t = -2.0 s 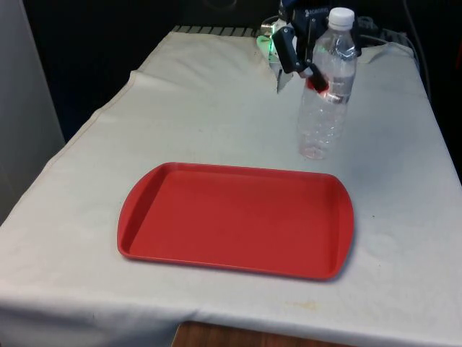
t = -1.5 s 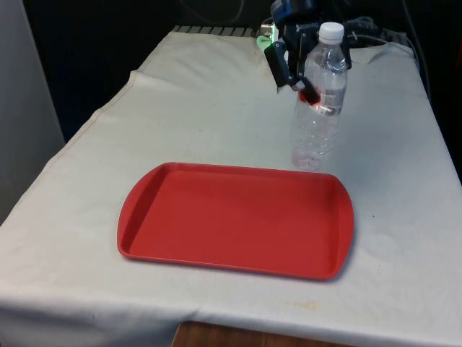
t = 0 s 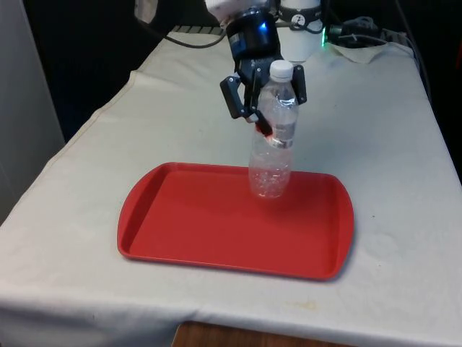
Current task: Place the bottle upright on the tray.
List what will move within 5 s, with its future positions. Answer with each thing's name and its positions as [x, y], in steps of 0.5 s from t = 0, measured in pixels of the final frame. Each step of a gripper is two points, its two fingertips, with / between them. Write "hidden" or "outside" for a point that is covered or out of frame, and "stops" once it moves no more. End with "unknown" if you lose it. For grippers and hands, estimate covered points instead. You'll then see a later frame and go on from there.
clear plastic bottle with white cap: [274, 132] [258, 139] [253, 146] [251, 153] [249, 160] [247, 164] [243, 161] [243, 160] [243, 160] [245, 163] [248, 167]
black two-finger gripper: [268, 133]/[290, 124] [251, 139]/[274, 131] [245, 146]/[268, 137] [242, 152]/[265, 144] [240, 159]/[262, 150] [237, 163]/[260, 154] [234, 160]/[257, 151] [233, 160]/[256, 150] [233, 160]/[256, 151] [235, 164]/[258, 154] [238, 168]/[261, 158]

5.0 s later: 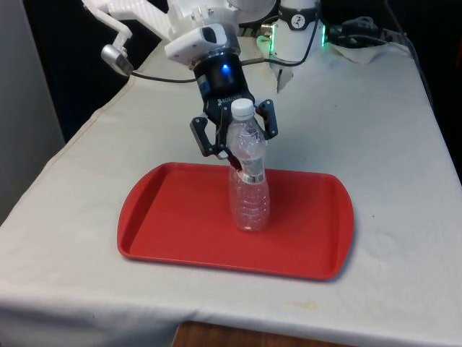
black two-finger gripper: [238, 168]/[261, 158] [229, 171]/[269, 157] [220, 169]/[275, 152] [221, 169]/[276, 152] [220, 164]/[274, 146] [218, 148]/[271, 132] [218, 133]/[269, 119] [215, 124]/[266, 113] [211, 118]/[262, 108] [206, 116]/[255, 108] [201, 114]/[248, 108]

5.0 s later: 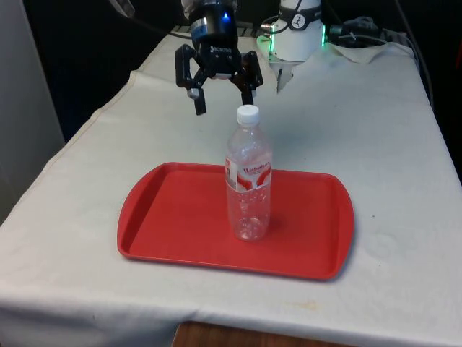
black two-finger gripper: [201, 114]/[248, 108] [203, 112]/[247, 108] [207, 111]/[247, 108] [212, 109]/[249, 108] [214, 109]/[250, 108] [213, 109]/[247, 108] [210, 108]/[244, 108] [209, 100]/[244, 102] [208, 80]/[244, 87] [207, 59]/[245, 73] [207, 32]/[246, 52]

